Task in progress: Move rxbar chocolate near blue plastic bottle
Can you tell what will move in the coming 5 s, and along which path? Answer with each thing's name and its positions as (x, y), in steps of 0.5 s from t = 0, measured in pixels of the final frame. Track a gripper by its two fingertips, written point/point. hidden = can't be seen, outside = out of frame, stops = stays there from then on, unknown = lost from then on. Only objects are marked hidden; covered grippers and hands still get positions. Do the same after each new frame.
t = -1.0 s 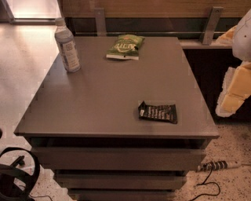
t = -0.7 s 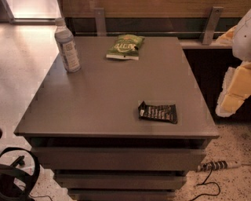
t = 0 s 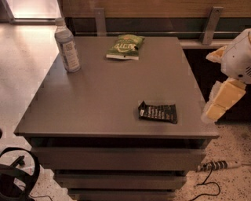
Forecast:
robot gripper: (205, 120)/(207, 57) (191, 127)/(197, 69) (176, 132)/(186, 78) (168, 134)/(180, 83) (162, 134)/(175, 85) (158, 132)/(171, 86) (153, 131)/(167, 86) (151, 130)/(164, 88) (149, 128)/(161, 91) (148, 122)/(157, 94) (147, 116)/(154, 94)

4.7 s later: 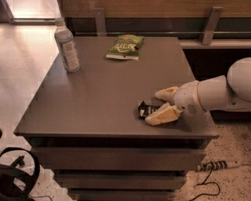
black rxbar chocolate bar: (158, 113) (158, 109) (159, 104) (157, 85) (149, 67) (138, 52) (125, 44) (109, 44) (99, 46) (94, 48) (96, 51)
robot gripper: (147, 121)/(156, 95) (147, 114)/(153, 94) (147, 107)/(151, 94) (146, 88)/(149, 74) (137, 70)/(141, 57) (125, 56)/(130, 41) (113, 47)/(117, 32) (98, 47)/(103, 33) (88, 48)/(93, 35) (84, 50)/(89, 38) (86, 53)/(92, 42)

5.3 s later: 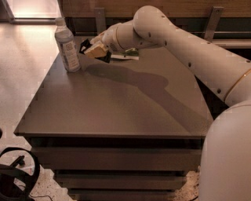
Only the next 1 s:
black rxbar chocolate bar: (95, 51) (96, 53) (95, 67)
robot gripper: (85, 53)/(91, 42) (85, 53)/(94, 37) (83, 61)/(99, 31)

